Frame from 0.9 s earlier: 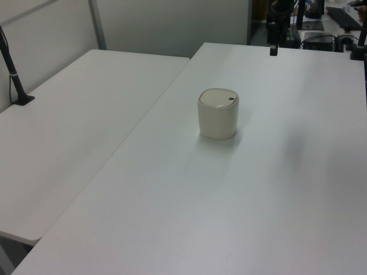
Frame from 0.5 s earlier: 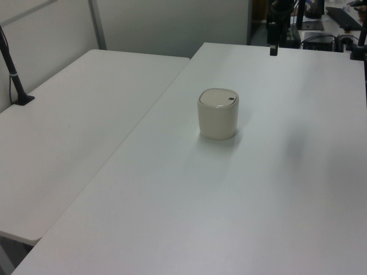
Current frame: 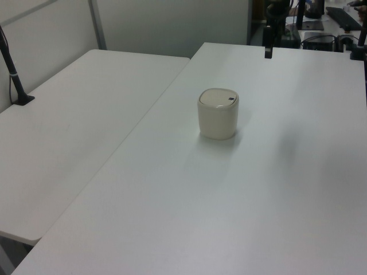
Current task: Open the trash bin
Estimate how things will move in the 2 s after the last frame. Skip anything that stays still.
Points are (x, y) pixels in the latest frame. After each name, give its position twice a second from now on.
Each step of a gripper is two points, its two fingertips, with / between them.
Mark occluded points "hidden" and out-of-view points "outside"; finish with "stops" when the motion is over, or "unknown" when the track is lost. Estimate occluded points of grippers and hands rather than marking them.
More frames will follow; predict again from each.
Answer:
cream trash bin lid: (218, 97) (218, 97) (218, 97) (215, 97) (201, 82)
gripper: (276, 48)/(268, 58) (253, 70)/(251, 73) (231, 91)/(231, 91) (226, 97)/(226, 97) (242, 79)/(241, 80)

